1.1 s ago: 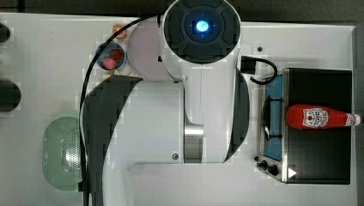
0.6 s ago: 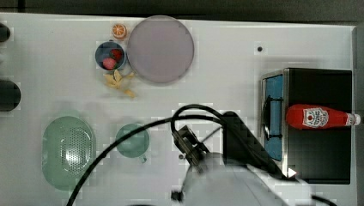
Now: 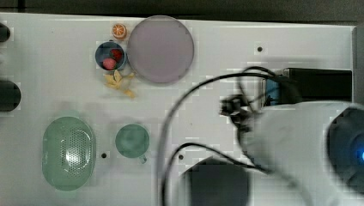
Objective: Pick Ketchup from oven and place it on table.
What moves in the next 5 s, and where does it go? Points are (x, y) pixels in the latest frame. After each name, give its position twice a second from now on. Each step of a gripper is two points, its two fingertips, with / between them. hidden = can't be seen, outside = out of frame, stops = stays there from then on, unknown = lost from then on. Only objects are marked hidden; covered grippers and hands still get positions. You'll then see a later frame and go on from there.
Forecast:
red ketchup bottle: hidden (321, 117) (321, 117) hidden (340, 118) hidden hidden hidden hidden hidden hidden
gripper: (258, 149)/(240, 113) (328, 146)/(325, 111) (339, 130)/(341, 99) (309, 130)/(307, 105) (327, 129)/(328, 107) (307, 114)/(301, 86) (179, 94)/(162, 75) (198, 110)/(185, 93) (205, 133)/(195, 118) (192, 127)/(176, 108) (199, 93)/(177, 64)

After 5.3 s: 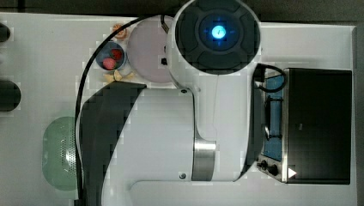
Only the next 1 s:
gripper: (211, 90)/(187, 58) (202, 103)/(178, 73) (213, 108)/(189, 75)

